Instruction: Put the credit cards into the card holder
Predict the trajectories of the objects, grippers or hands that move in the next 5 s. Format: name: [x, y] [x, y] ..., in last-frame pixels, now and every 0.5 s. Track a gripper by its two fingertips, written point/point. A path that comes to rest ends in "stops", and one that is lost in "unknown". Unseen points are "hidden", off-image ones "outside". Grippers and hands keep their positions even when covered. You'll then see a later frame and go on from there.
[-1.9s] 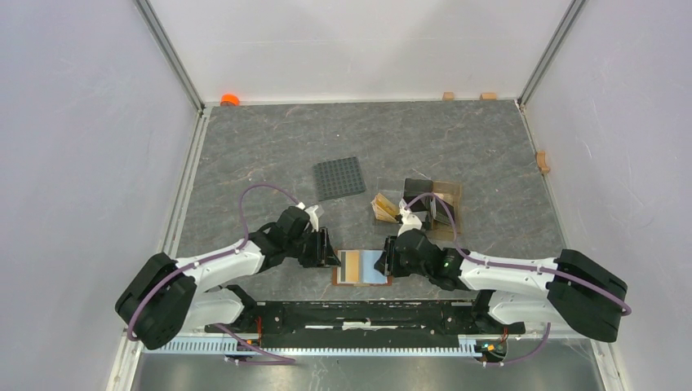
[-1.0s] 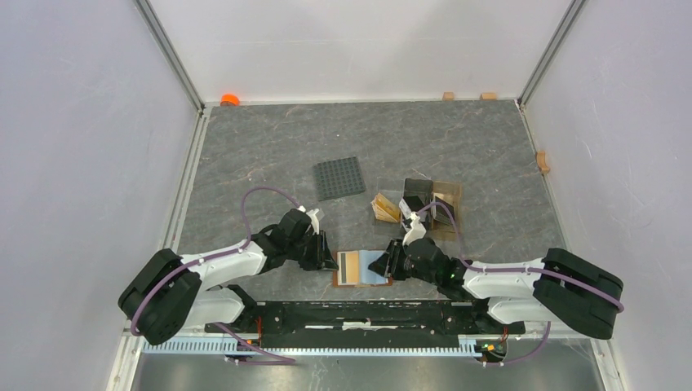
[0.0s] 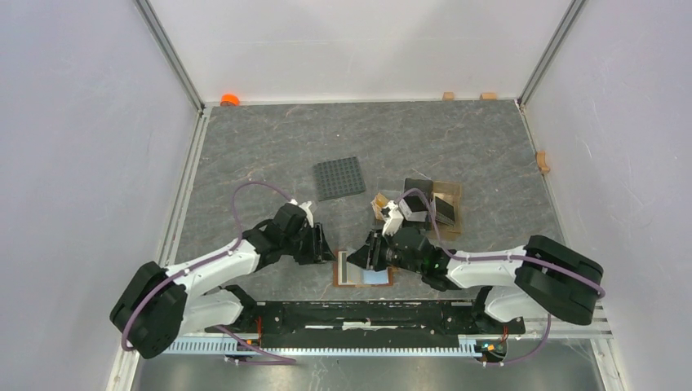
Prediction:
gold credit card: [386, 207] hidden [386, 207] [386, 207] hidden hidden hidden hidden hidden [372, 231] [369, 250]
robot's left gripper: [325, 260]/[334, 258] [306, 239]/[324, 235] [330, 205]/[348, 202] [338, 204]/[355, 200] [301, 196]/[319, 188] [288, 196]/[307, 188] [287, 196]/[306, 188] [287, 198]/[306, 190] [287, 200]/[306, 192] [303, 222]/[321, 217] [317, 261]/[335, 260]
robot's right gripper: [348, 258]/[353, 257] [335, 241]/[350, 234] [377, 199]/[404, 188] [364, 212]/[389, 200] [360, 215]/[384, 202] [353, 216]/[375, 202] [362, 210]/[373, 203] [369, 204]/[370, 204] [369, 197]/[369, 197] [377, 193]/[377, 193] [374, 260]/[374, 260]

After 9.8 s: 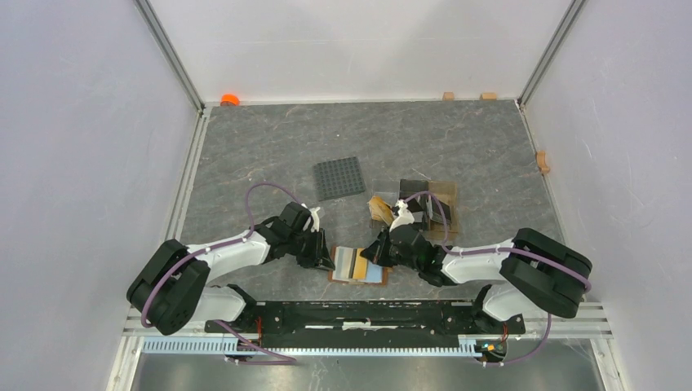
robot's left gripper: [331, 268]/[334, 268] [332, 270]/[335, 270] [329, 269]/[335, 269] [332, 259]/[340, 259] [340, 256]/[345, 255] [340, 260]/[343, 260] stops
robot's right gripper: [363, 252]/[363, 252] [358, 252]/[359, 252] [361, 253]/[374, 253] [366, 252]/[383, 251] [364, 257]/[378, 257] [354, 254]/[364, 253] [354, 253]/[367, 252] [374, 256]/[386, 255] [379, 260]/[388, 260] [383, 261]/[392, 261] [385, 261]/[394, 261]

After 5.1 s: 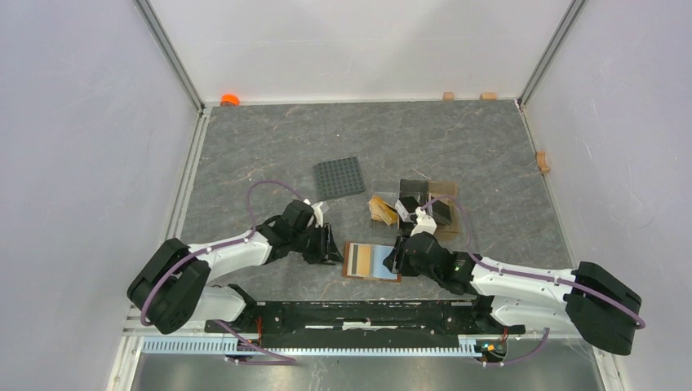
robot's left gripper: [336, 262]/[343, 261] [339, 265]/[345, 264] [340, 265]/[345, 265] [340, 265]/[345, 264] [330, 259]/[344, 258] [320, 228]/[341, 228] [303, 218]/[325, 217] stops
robot's right gripper: [385, 261]/[394, 262] [380, 259]/[388, 260] [373, 258]/[380, 259] [358, 256]/[364, 256] [338, 247]/[350, 243] [379, 202]/[406, 194] [388, 213]/[413, 200] [381, 216]/[401, 205] [376, 219]/[396, 208] [363, 212]/[379, 203] [363, 207]/[372, 202]

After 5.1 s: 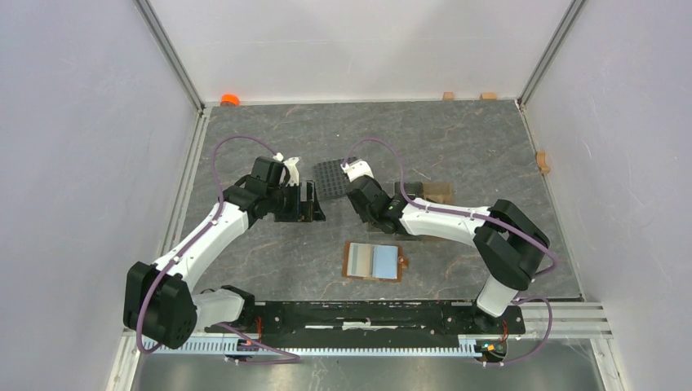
gold credit card: hidden hidden hidden hidden hidden [385, 183] [359, 192] [353, 202] [354, 212] [375, 247] [382, 262]
robot's left gripper: [302, 218]/[324, 218] [301, 218]/[323, 217] [301, 218]/[323, 217] [301, 218]/[323, 217] [301, 218]/[323, 217] [318, 209]/[335, 213] [344, 194]/[353, 206] [354, 209]/[354, 209] [352, 206]/[354, 212] [338, 245]/[350, 244] [334, 256]/[348, 255]
robot's right gripper: [364, 207]/[372, 203] [366, 201]/[369, 199] [363, 202]/[368, 200] [366, 199]/[366, 199] [377, 191]/[377, 191] [385, 174]/[385, 174] [362, 171]/[362, 171] [353, 188]/[357, 180] [354, 205]/[354, 205] [384, 252]/[384, 252] [386, 263]/[386, 263]

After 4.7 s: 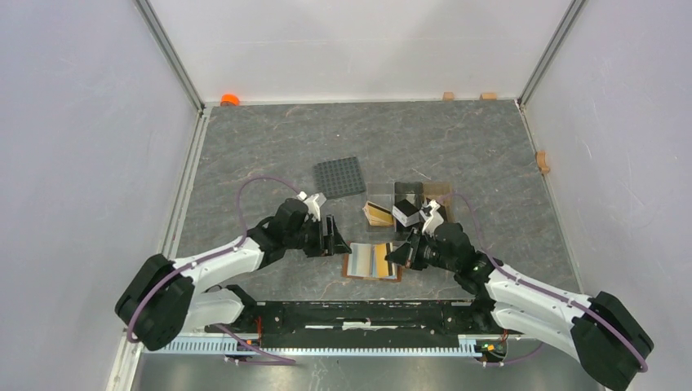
gold credit card: [384, 260] [381, 264] [379, 268] [379, 271] [378, 269] [375, 266] [373, 261] [371, 256] [370, 253] [370, 250] [366, 249]
robot's right gripper: [386, 258]/[386, 258] [383, 263]/[383, 263] [380, 265]/[380, 265] [381, 268]/[381, 268] [379, 266]/[379, 266] [377, 262]/[377, 262] [376, 257]/[376, 257] [374, 252]/[374, 252] [373, 249]/[373, 249] [373, 246]/[373, 246] [368, 246]/[368, 246]

